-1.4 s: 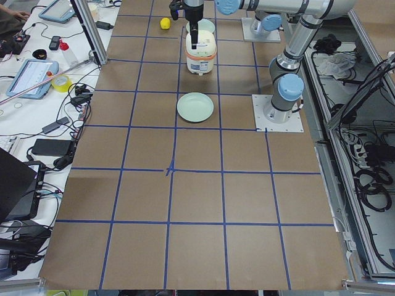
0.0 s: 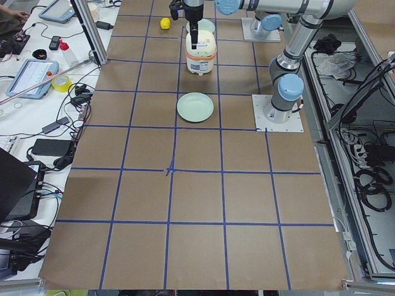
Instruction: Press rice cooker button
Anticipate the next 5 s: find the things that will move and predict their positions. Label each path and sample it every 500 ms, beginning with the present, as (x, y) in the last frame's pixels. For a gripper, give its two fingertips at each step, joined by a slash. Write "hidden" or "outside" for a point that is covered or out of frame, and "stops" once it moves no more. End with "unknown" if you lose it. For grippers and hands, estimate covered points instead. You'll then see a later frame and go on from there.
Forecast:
right gripper: outside outside outside (199, 20)/(199, 19) (199, 23)/(199, 23) (199, 27)/(199, 27) (199, 30)/(199, 29) (199, 33)/(199, 32) (199, 33)/(199, 32) (199, 33)/(199, 32) (198, 22)/(198, 21)

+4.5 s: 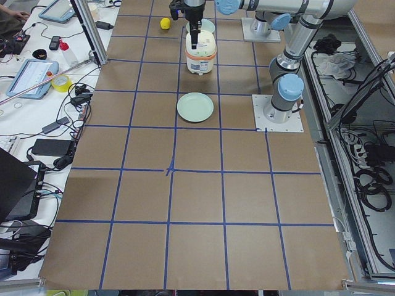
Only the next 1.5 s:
right gripper: (199, 33)/(199, 33) (198, 22)/(198, 22) outside outside

